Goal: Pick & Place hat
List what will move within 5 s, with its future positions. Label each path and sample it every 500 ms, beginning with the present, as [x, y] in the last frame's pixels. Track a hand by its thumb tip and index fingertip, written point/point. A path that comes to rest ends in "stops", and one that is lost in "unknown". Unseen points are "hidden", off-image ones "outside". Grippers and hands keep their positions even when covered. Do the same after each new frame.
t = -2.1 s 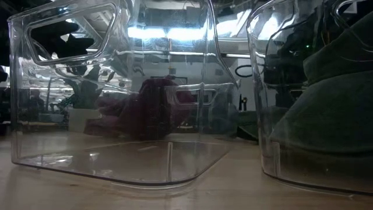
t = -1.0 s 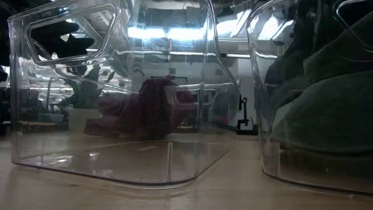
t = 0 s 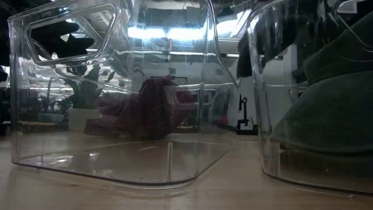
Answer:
dark green cap: [272, 31] [248, 16] hidden hidden [259, 5] [295, 17] [292, 30] [319, 34] [324, 43] [328, 51] [331, 58]
left robot hand: [79, 26]/[94, 41] [79, 26]/[94, 41] [79, 27]/[94, 42] [78, 30]/[94, 43] [78, 34]/[94, 45] [78, 34]/[94, 47] [79, 32]/[93, 50] [79, 32]/[93, 50] [79, 33]/[93, 50] [79, 35]/[92, 51] [79, 37]/[91, 53]
right robot hand: [288, 6]/[273, 7] outside outside outside outside outside [314, 5]/[298, 4] [337, 10]/[319, 8] [344, 15]/[325, 12] [345, 17]/[326, 15] [347, 20]/[326, 17]

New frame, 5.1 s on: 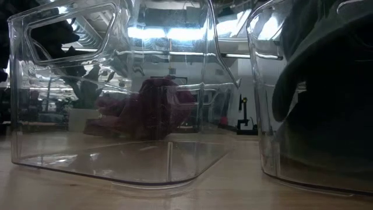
dark green cap: [332, 59] [332, 63] [332, 64] [332, 64] [332, 64] [332, 64] [332, 64] [332, 64] [331, 55] [328, 39] [328, 25]

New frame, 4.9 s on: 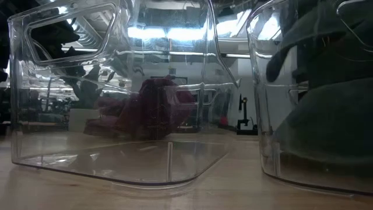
dark green cap: [326, 26] [335, 20] [329, 41] [329, 55] [331, 66] [333, 73] [333, 79] [332, 88] stops
right robot hand: outside outside outside outside [340, 18]/[317, 14] [344, 23]/[321, 20] [344, 26]/[321, 23] [341, 29]/[318, 26] [342, 27]/[317, 23] [344, 17]/[315, 12] outside

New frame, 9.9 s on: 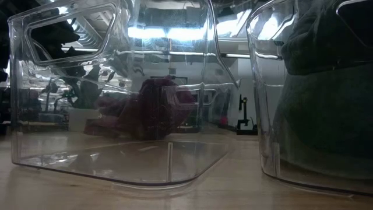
left robot hand: [79, 37]/[90, 53] [79, 37]/[90, 53] [80, 37]/[91, 53] [80, 35]/[92, 52] [83, 29]/[94, 46] [86, 23]/[96, 41] [92, 26]/[100, 40] [94, 28]/[98, 49] [106, 52]/[111, 77] [117, 74]/[118, 99] [123, 87]/[117, 110]

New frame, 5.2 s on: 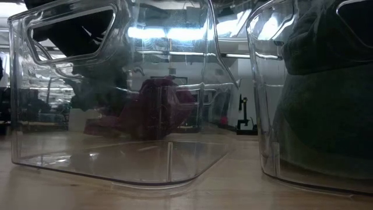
maroon cap: [133, 105] [128, 102] [122, 99] [115, 92] [110, 85] [108, 74] [125, 41] [130, 29] [134, 16] [133, 45] [140, 70]
left robot hand: [125, 90]/[117, 112] [125, 92]/[115, 112] [125, 93]/[114, 112] [123, 89]/[111, 109] [119, 82]/[108, 98] [117, 58]/[105, 73] [128, 15]/[114, 25] outside outside outside [131, 15]/[114, 29]

